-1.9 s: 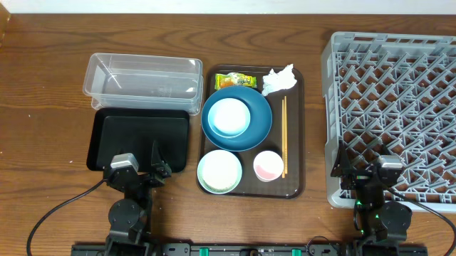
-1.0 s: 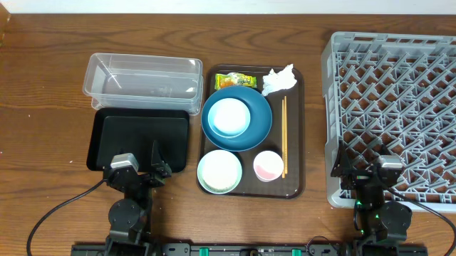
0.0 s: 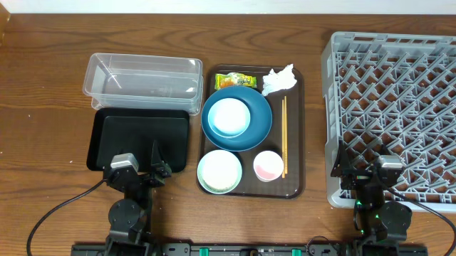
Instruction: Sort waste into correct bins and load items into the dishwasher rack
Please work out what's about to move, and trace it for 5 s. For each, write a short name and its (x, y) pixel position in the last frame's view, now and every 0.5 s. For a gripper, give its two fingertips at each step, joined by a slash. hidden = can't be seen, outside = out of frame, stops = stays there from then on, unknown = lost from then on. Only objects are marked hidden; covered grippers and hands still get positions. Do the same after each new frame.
robot's left gripper: (122, 148)/(156, 142) (122, 148)/(156, 142) (146, 144)/(178, 147) (154, 139)/(186, 148) (167, 130)/(198, 133) (185, 130)/(214, 138) (151, 143)/(189, 144) (166, 163)/(198, 167) (209, 173)/(232, 188) (225, 173)/(241, 184) (224, 177)/(238, 189)
robot's right gripper: (341, 144)/(379, 146) (341, 144)/(379, 146) (343, 142)/(372, 148) (335, 145)/(363, 146) (338, 138)/(372, 144) (336, 135)/(371, 139) (343, 121)/(382, 125) (341, 120)/(379, 124) stops

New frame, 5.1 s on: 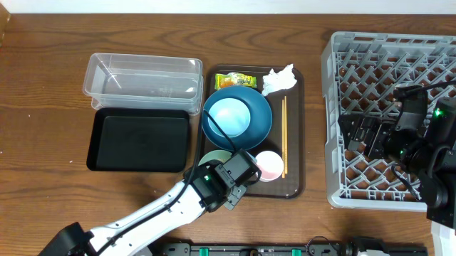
pale green bowl: (219, 171) (217, 169) (198, 161) (172, 141) (167, 126) (157, 129) (155, 128) (155, 126) (174, 122) (257, 80) (323, 91)
robot's left gripper: (225, 179)/(238, 190) (230, 189)/(231, 190) (225, 177)/(226, 178) (176, 132)/(177, 132) (164, 120)/(164, 119) (154, 126)/(154, 126) (153, 127)/(153, 127) (156, 124)/(156, 124) (181, 119)/(181, 119) (269, 83)/(269, 83) (335, 90)/(335, 90)
robot's right gripper: (340, 119)/(377, 124) (340, 119)/(377, 123) (340, 119)/(377, 124) (339, 121)/(376, 126) (339, 123)/(376, 129) (339, 123)/(376, 129) (339, 123)/(376, 129) (339, 123)/(376, 129) (339, 124)/(376, 129) (338, 126)/(375, 131) (323, 131)/(355, 130)

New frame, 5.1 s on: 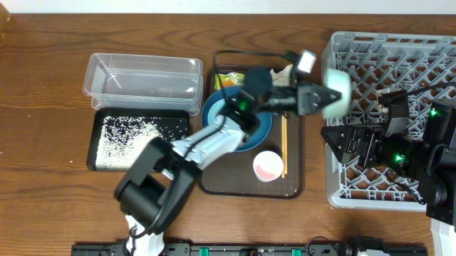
pale green bowl: (336, 93) (366, 112) (370, 119) (368, 122) (363, 125) (355, 124) stops
robot's left gripper: (345, 97)/(346, 97) (379, 118)/(379, 119) (388, 127)/(388, 127) (385, 132)/(386, 132) (374, 125)/(384, 127) (329, 82)/(340, 80) (261, 59)/(278, 51) (112, 108)/(150, 97) (86, 121)/(126, 107) stops
robot's right gripper: (323, 131)/(354, 130) (321, 135)/(352, 133) (321, 135)/(352, 133) (321, 136)/(352, 133) (321, 136)/(352, 133) (321, 136)/(352, 133) (321, 137)/(352, 133) (324, 143)/(357, 138) (295, 155)/(311, 151) (262, 158)/(277, 154) (310, 146)/(333, 147)

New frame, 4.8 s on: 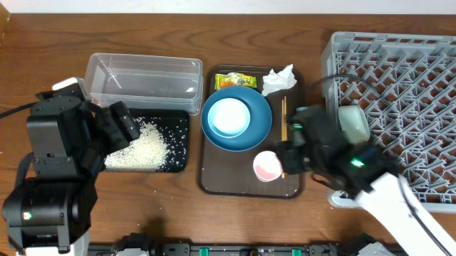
pink cup: (268, 166) (268, 166) (268, 166) (267, 166) (260, 160) (235, 122) (243, 122) (245, 125) (287, 121) (371, 143) (408, 157)
robot's left gripper: (85, 121)/(126, 107) (97, 120)/(136, 106) (197, 151)/(228, 154) (244, 161)/(268, 171) (252, 165)/(253, 165) (217, 122)/(217, 122) (225, 122)/(226, 122) (226, 122)/(226, 122) (217, 121)/(226, 122) (128, 142)/(160, 131) (118, 144)/(152, 132)
robot's right gripper: (281, 152)/(298, 149) (320, 145)/(355, 150) (316, 143)/(352, 148) (313, 144)/(351, 150) (313, 145)/(351, 151) (295, 133)/(327, 130) (263, 146)/(271, 113) (250, 151)/(251, 122) (269, 136)/(277, 119) (374, 163)/(396, 175) (403, 157)/(422, 174)

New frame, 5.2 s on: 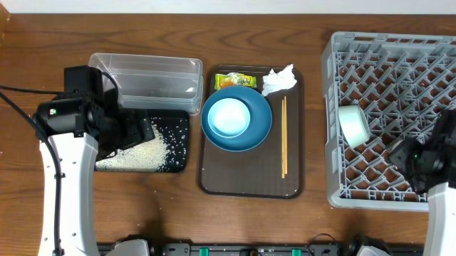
light blue bowl: (229, 117) (229, 117) (229, 117) (229, 117) (229, 118) (232, 122) (307, 109) (430, 90) (442, 92) (419, 90) (397, 88)
robot's right gripper: (395, 155)/(413, 171) (393, 153)/(418, 179) (356, 121)/(383, 133) (279, 127)/(302, 124) (240, 110)/(258, 109) (248, 120)/(248, 120) (296, 104)/(296, 104) (452, 119)/(452, 119) (453, 106)/(453, 106) (424, 82)/(424, 82) (404, 80)/(404, 80)

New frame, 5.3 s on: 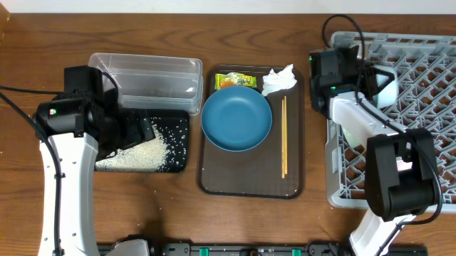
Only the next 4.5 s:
dark blue plate: (237, 118) (237, 118) (237, 118) (237, 118) (249, 113) (318, 82) (447, 63) hidden (436, 82) (433, 82)
robot's right gripper: (382, 78)/(392, 76) (361, 75)/(385, 68) (288, 89)/(318, 76) (259, 122)/(278, 123) (273, 122)/(273, 122) (378, 95)/(378, 95) outside outside (443, 75)/(452, 73) (400, 63)/(431, 51)

